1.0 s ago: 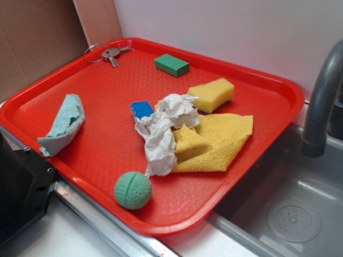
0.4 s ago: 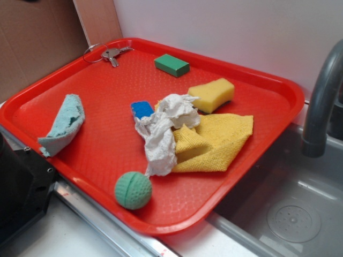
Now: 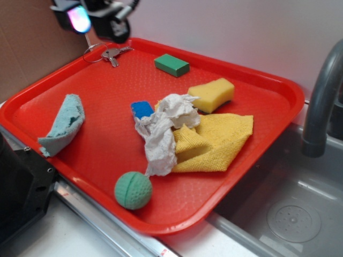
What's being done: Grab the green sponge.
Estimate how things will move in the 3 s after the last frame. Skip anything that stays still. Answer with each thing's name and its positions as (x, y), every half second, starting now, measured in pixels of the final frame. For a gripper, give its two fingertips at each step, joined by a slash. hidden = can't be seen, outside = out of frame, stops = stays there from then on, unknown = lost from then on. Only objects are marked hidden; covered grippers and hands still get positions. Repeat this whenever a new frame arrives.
yellow sponge with green scouring pad: (211, 95) (211, 95) (211, 95) (204, 93) (179, 60) (73, 10) (36, 3)
robot's right gripper: (91, 34)/(121, 40) (163, 63)/(195, 76) (200, 80)/(229, 96) (208, 105)/(231, 118) (176, 61)/(196, 67) outside (44, 2)/(66, 4)

